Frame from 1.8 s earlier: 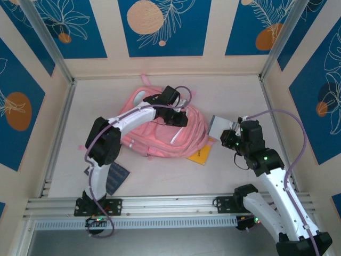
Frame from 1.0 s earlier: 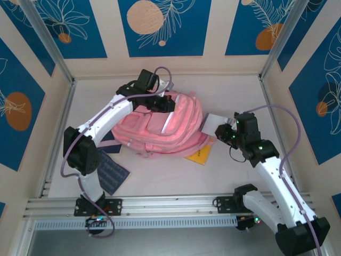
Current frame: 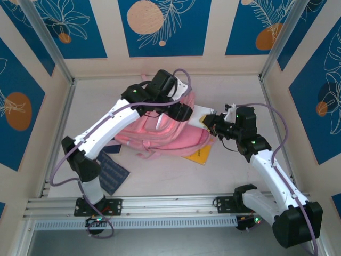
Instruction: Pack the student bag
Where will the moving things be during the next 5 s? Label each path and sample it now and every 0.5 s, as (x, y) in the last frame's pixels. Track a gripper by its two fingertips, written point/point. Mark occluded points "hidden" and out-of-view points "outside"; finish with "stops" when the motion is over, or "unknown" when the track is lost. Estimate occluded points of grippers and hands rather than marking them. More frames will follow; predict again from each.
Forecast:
pink backpack: (160, 121) (161, 120) (160, 119) (158, 117) (157, 116) (157, 117) (158, 117) (158, 118) (155, 112) (152, 108) (152, 110)
small light grey notebook: (200, 117) (200, 118) (197, 121) (187, 127) (174, 125) (171, 122) (168, 118) (168, 119) hidden hidden hidden
robot's left gripper: (178, 108)/(189, 114) (184, 114)/(189, 117) (182, 111)/(182, 111) (166, 99)/(166, 99) (166, 99)/(166, 99) (167, 101)/(167, 101) (168, 101)/(168, 101) (171, 104)/(171, 104) (172, 103)/(172, 103) (169, 88)/(171, 88) (170, 105)/(179, 103)
robot's right gripper: (200, 120)/(201, 121) (201, 121)/(202, 122) (201, 123)/(202, 124) (195, 135)/(196, 136) (175, 124)/(176, 125) (166, 119)/(171, 123) (177, 112)/(186, 117) (209, 129)/(216, 134) (213, 142)/(213, 142) (209, 133)/(210, 134) (203, 134)/(203, 134)

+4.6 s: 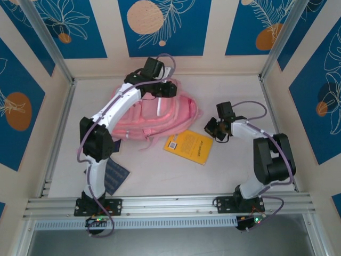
yellow book: (189, 146) (189, 146) (177, 153) (170, 157) (169, 157) (168, 156) (169, 157) (173, 160) (177, 163) stops
robot's left gripper: (172, 92)/(175, 92) (166, 101)/(176, 100) (147, 137)/(156, 136) (148, 151)/(157, 150) (152, 158)/(160, 157) (153, 159)/(160, 158) (153, 159)/(160, 158) (153, 159)/(160, 158) (153, 160)/(163, 160) (156, 161)/(166, 160) (165, 161)/(173, 160)
robot's right gripper: (208, 131)/(208, 131) (202, 134)/(202, 134) (192, 156)/(192, 156) (186, 150)/(191, 153) (181, 151)/(187, 153) (176, 154)/(181, 155) (174, 150)/(178, 152) (176, 154)/(176, 154) (188, 161)/(189, 161) stops

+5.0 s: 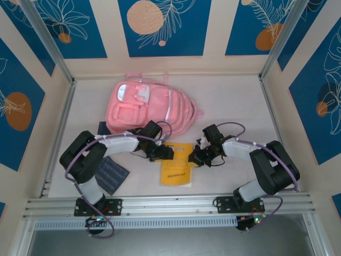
yellow book: (177, 164) (177, 162) (179, 161) (173, 144) (167, 127) (161, 109) (161, 109) (158, 108) (160, 107) (185, 121) (205, 135)
robot's left gripper: (164, 161)/(173, 160) (171, 159)/(179, 157) (176, 156)/(178, 156) (176, 143)/(177, 143) (167, 127)/(168, 127) (153, 109)/(154, 108) (152, 109)/(152, 108) (150, 110)/(150, 108) (152, 109)/(152, 108) (153, 112)/(161, 107) (169, 107)/(179, 108)
robot's right gripper: (188, 163)/(188, 163) (187, 163)/(187, 163) (188, 162)/(189, 163) (187, 142)/(195, 151) (183, 134)/(187, 139) (180, 124)/(184, 135) (175, 119)/(175, 127) (180, 111)/(180, 116) (175, 106)/(175, 109) (197, 112)/(198, 113) (215, 134)/(216, 136)

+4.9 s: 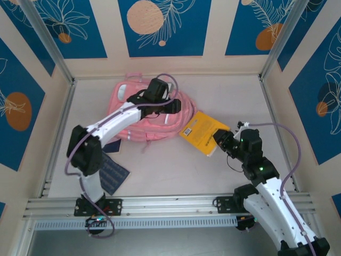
pink backpack: (151, 110) (151, 110) (151, 110) (151, 110) (151, 110) (151, 110) (151, 110) (153, 111) (158, 114) (159, 117) (158, 118)
yellow book: (205, 133) (207, 140) (206, 140) (210, 135) (215, 132) (218, 131) (216, 134) (215, 134) (217, 135) (217, 134) (213, 131)
robot's left gripper: (169, 106)/(178, 106) (170, 109)/(177, 110) (175, 110)/(175, 110) (179, 106)/(179, 106) (179, 99)/(179, 99) (167, 100)/(177, 102) (165, 106)/(173, 107) (173, 108)/(173, 108) (179, 114)/(179, 114) (177, 111)/(177, 111) (172, 108)/(172, 108)
robot's right gripper: (214, 132)/(215, 133) (215, 138)/(216, 140) (214, 139)/(216, 140) (217, 133)/(219, 134) (228, 129)/(230, 130) (224, 130)/(226, 131) (222, 132)/(224, 133) (222, 132)/(224, 133) (224, 133)/(226, 134) (222, 132)/(224, 133) (221, 128)/(223, 128)

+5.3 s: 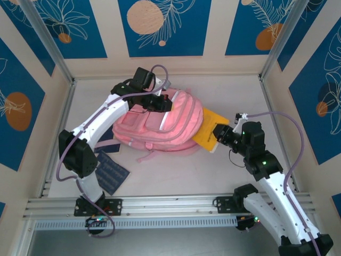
yellow book: (209, 129) (202, 130) (202, 130) (201, 130) (199, 131) (192, 133) (183, 133) (168, 121) (156, 115) (149, 111) hidden
robot's left gripper: (173, 109)/(173, 109) (171, 112)/(179, 115) (186, 117)/(196, 123) (190, 122)/(192, 123) (185, 115)/(185, 115) (164, 103)/(164, 103) (163, 102)/(163, 102) (163, 101)/(163, 101) (163, 101)/(163, 101) (165, 101)/(165, 101) (169, 99)/(169, 99)
robot's right gripper: (214, 126)/(216, 127) (206, 126)/(207, 127) (206, 125)/(207, 126) (206, 126)/(207, 127) (206, 127)/(207, 129) (206, 134)/(207, 135) (194, 131)/(195, 132) (177, 116)/(177, 117) (164, 111)/(165, 113) (151, 106)/(152, 108) (143, 104)/(145, 106)

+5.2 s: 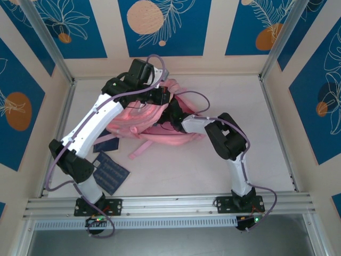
pink backpack: (153, 111) (153, 111) (156, 113) (160, 117) stops
robot's left gripper: (170, 98)/(170, 98) (170, 99)/(170, 99) (171, 101)/(171, 101) (193, 120)/(193, 120) (184, 116)/(194, 120) (121, 140)/(135, 138) (98, 174)/(112, 165) (104, 176)/(111, 167) (107, 175)/(112, 169) (108, 176)/(114, 169) (102, 179)/(116, 169)
robot's right gripper: (144, 106)/(149, 112) (156, 107)/(165, 114) (184, 116)/(193, 122) (212, 131)/(223, 137) (213, 132)/(224, 136) (172, 152)/(183, 149) (134, 171)/(143, 165) (127, 172)/(135, 168) (125, 176)/(129, 175) (127, 174)/(127, 174) (138, 164)/(139, 163)

